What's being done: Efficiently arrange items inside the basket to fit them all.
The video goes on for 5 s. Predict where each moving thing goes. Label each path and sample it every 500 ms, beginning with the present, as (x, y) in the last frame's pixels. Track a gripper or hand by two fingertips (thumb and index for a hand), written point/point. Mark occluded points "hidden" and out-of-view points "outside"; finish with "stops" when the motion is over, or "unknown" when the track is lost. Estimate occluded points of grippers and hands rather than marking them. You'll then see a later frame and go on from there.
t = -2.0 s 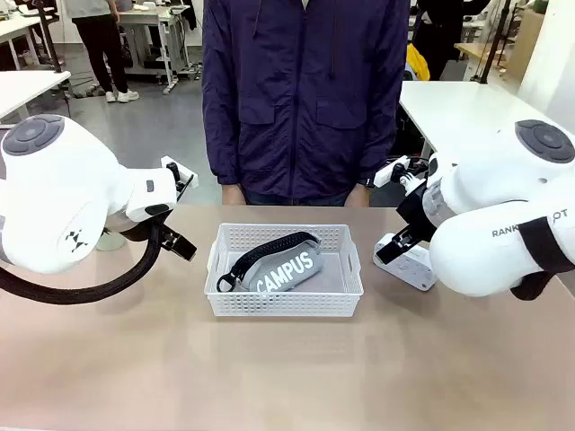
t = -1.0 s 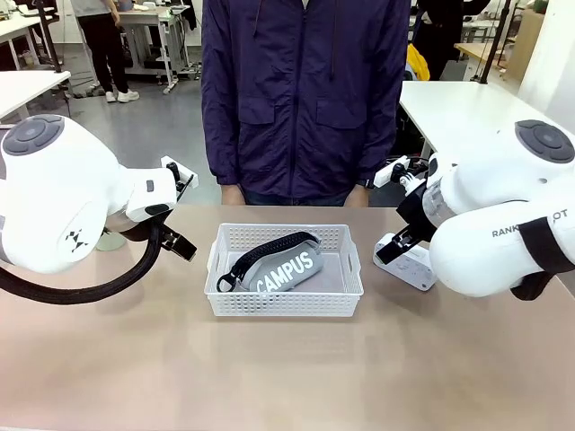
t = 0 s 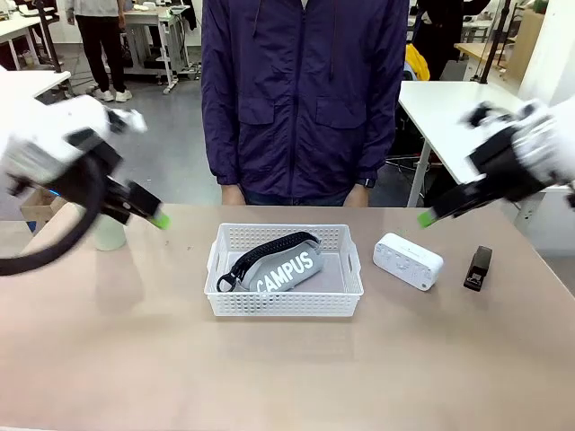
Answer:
white perforated plastic basket: (284, 269) (284, 269) (284, 269) (285, 270) (292, 274) (298, 278) (284, 262) stops
gray pencil case with black zipper: (276, 265) (276, 265) (276, 265) (281, 264) (308, 259) (334, 253) (315, 257) (324, 255) stops
hand on the left: (246, 219)/(236, 230) (245, 219)/(236, 230) (256, 237)/(231, 252) (275, 253)/(238, 273) (309, 249)/(296, 269) (344, 244)/(354, 266) (311, 251)/(302, 268) (329, 239)/(314, 256) (265, 222)/(255, 235) (223, 217)/(216, 228) (212, 218)/(205, 229)
hand on the right: (342, 218)/(350, 230) (341, 217)/(349, 228) (316, 222)/(324, 237) (294, 226)/(303, 243) (305, 217)/(321, 233) (315, 208)/(339, 223) (311, 215)/(322, 235) (316, 213)/(332, 230) (331, 216)/(341, 229) (328, 216)/(335, 228) (323, 217)/(330, 229)
robot's left gripper: (169, 228)/(135, 221) (5, 153)/outside outside outside outside stops
robot's right gripper: (447, 216)/(417, 223) outside outside outside outside outside outside outside outside outside (520, 200)/(493, 199)

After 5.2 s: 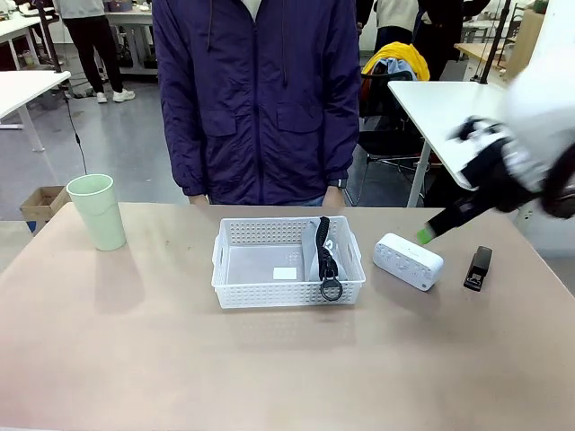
hand on the left: (212, 218)/(205, 229) (218, 218)/(211, 229) (230, 218)/(222, 229) (241, 218)/(233, 229) stops
hand on the right: (323, 218)/(330, 230) (324, 218)/(332, 230) (334, 218)/(341, 230) (343, 218)/(351, 230) (339, 217)/(347, 229) (337, 216)/(345, 228) (337, 216)/(346, 228) (338, 216)/(346, 228) (338, 215)/(346, 227) stops
robot's right gripper: (457, 220)/(430, 231) (416, 246)/(390, 269) (449, 243)/(414, 254) (455, 236)/(419, 237) (440, 236)/(404, 237) (428, 234)/(400, 248) (426, 234)/(405, 255) (427, 237)/(406, 259) (418, 250)/(399, 271) (418, 255)/(399, 276) (411, 267)/(405, 273)

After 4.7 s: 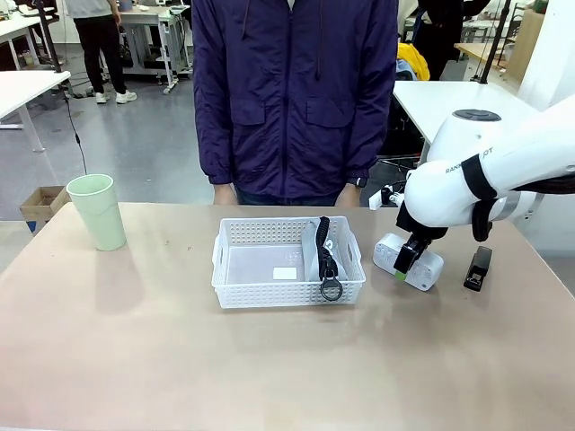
white power strip: (408, 261) (408, 261) (422, 262) (436, 263) (429, 256) (389, 240) (347, 227) (298, 232) (272, 239) (270, 251) (271, 257)
robot's right gripper: (413, 263)/(403, 275) (413, 262)/(402, 274) (414, 258)/(403, 270) (451, 260)/(438, 276) (450, 264)/(437, 280) (445, 264)/(431, 279) (336, 226)/(319, 242) (282, 226)/(267, 241) (283, 240)/(269, 254) (276, 255)/(263, 267) (284, 250)/(263, 271)

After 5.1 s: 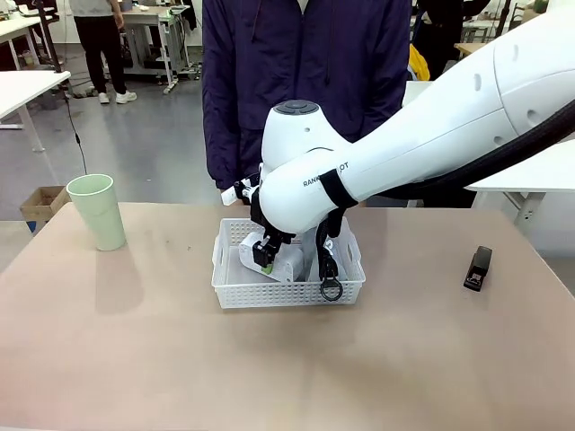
white power strip: (271, 258) (271, 258) (271, 258) (270, 264) (268, 271) (266, 277) stops
hand on the left: outside outside (240, 217)/(231, 228) (246, 226)/(239, 246) (253, 234)/(248, 265) (257, 241)/(253, 279) (254, 245)/(246, 280) (253, 198)/(250, 213) (238, 196)/(234, 204) (222, 221)/(215, 231) (222, 223)/(214, 234)
hand on the right: outside outside outside outside outside (269, 248)/(266, 277) (269, 251)/(267, 282) (281, 193)/(280, 207) (301, 188)/(304, 197) (323, 215)/(329, 226) (331, 218)/(338, 230)
robot's right gripper: (281, 256)/(266, 270) (285, 247)/(262, 270) (290, 217)/(261, 238) (387, 247)/(360, 248) (525, 236)/(510, 215) outside outside outside outside outside (561, 235)/(510, 213)

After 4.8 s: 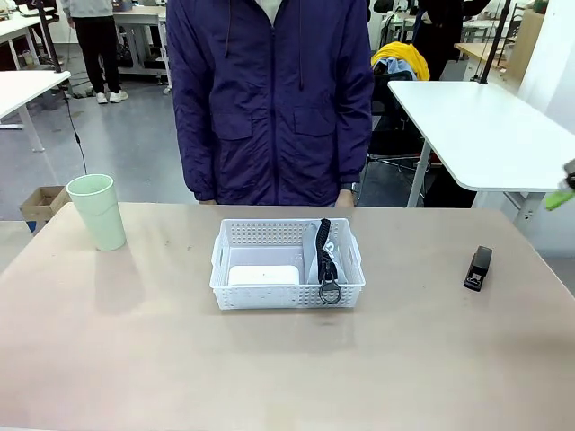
black stapler: (478, 268) (478, 268) (478, 268) (478, 268) (478, 268) (478, 268) (478, 268) (478, 268) (477, 268) (476, 268) (482, 257)
hand on the left: (222, 224)/(215, 235) (221, 222)/(214, 233) (234, 221)/(226, 231) (244, 219)/(236, 230) (247, 217)/(239, 228) stops
hand on the right: (333, 219)/(341, 231) (328, 217)/(335, 229) (337, 218)/(345, 230) (344, 219)/(352, 230) stops
robot's right gripper: outside/(546, 206) (545, 226)/(494, 220) (532, 248)/(484, 245) (514, 268)/(468, 263) (512, 270)/(466, 261) (499, 269)/(457, 249) (499, 273)/(457, 253) (497, 279)/(457, 259) (477, 278)/(469, 274) (475, 276)/(471, 274) (482, 277)/(466, 269)

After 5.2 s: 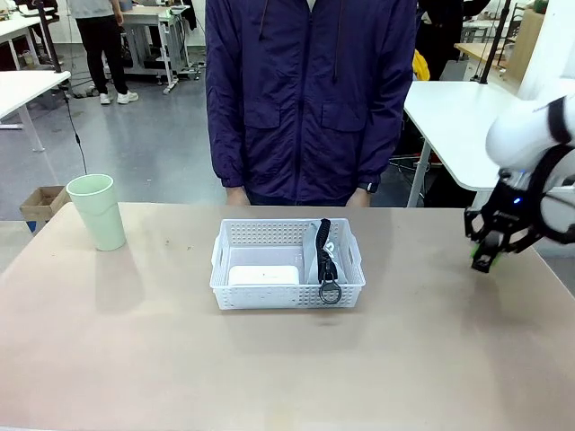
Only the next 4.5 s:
black stapler: (487, 251) (502, 223) (477, 223) (457, 218) (345, 199) (285, 218) (270, 236) (272, 249) (275, 251) (276, 259)
robot's right gripper: (491, 262)/(474, 255) (516, 231)/(494, 229) (493, 230)/(474, 232) (488, 227)/(468, 229) (345, 195)/(331, 203) (288, 217)/(279, 228) (284, 237)/(277, 247) (285, 254)/(279, 263) (288, 250)/(281, 261) (291, 246)/(280, 264)

